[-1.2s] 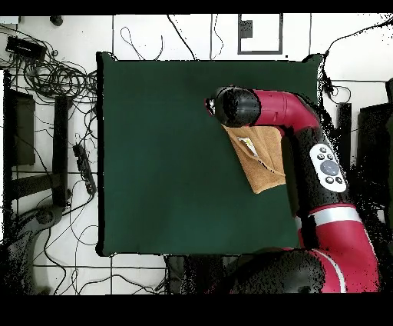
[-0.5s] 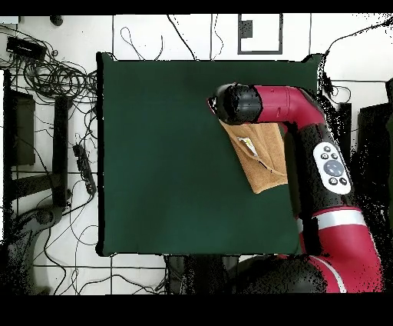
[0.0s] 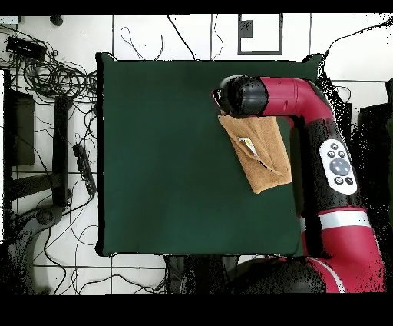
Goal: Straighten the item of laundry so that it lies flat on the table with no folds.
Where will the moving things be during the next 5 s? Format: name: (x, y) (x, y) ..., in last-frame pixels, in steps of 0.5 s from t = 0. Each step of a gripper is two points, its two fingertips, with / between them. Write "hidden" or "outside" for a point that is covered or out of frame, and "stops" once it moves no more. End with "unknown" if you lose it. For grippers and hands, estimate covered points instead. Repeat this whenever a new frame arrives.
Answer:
gripper: (225, 92)/(236, 86) (228, 87)/(240, 81) (225, 91)/(236, 85) (227, 94)/(238, 88) (232, 94)/(244, 88) (238, 89)/(251, 83) (243, 90)/(255, 84) (243, 91)/(255, 85) (245, 98)/(257, 91) (252, 102)/(265, 96) (249, 106)/(261, 100)

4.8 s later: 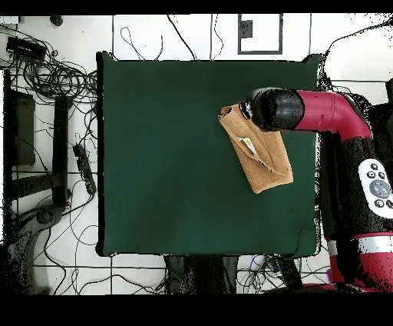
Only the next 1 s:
gripper: (250, 104)/(263, 98) (244, 112)/(256, 106) (238, 123)/(249, 117)

